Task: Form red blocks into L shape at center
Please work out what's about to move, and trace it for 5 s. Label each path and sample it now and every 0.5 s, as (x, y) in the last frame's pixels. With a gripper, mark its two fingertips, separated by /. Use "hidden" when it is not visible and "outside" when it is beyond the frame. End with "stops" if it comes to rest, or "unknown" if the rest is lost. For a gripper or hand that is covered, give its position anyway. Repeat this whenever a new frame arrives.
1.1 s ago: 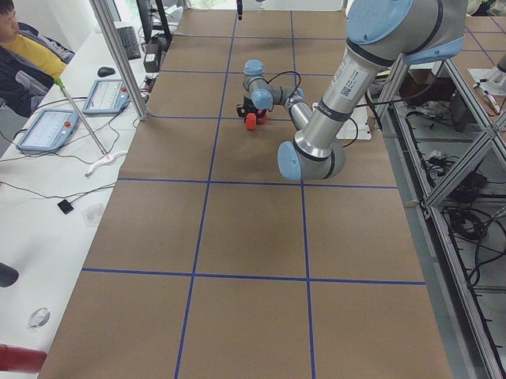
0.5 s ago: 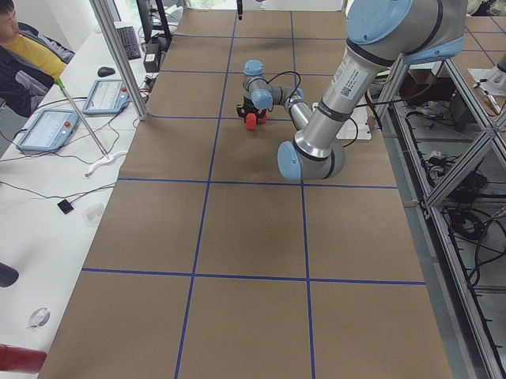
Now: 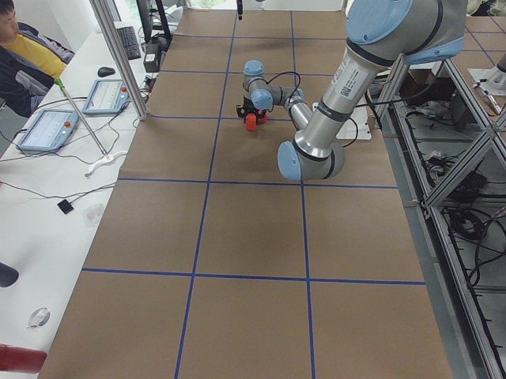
robot's left gripper: (245, 123)/(256, 123) (243, 121)/(259, 122) (244, 116)/(262, 116) (224, 127)/(243, 121) (206, 196)/(223, 179) (207, 245)/(221, 221) (217, 262)/(229, 236) (219, 264)/(231, 237) stops
robot's right gripper: (241, 20)/(240, 13) (241, 20)/(240, 13) (241, 18)/(240, 11) (244, 8)/(243, 2) (247, 5)/outside (251, 6)/outside stops

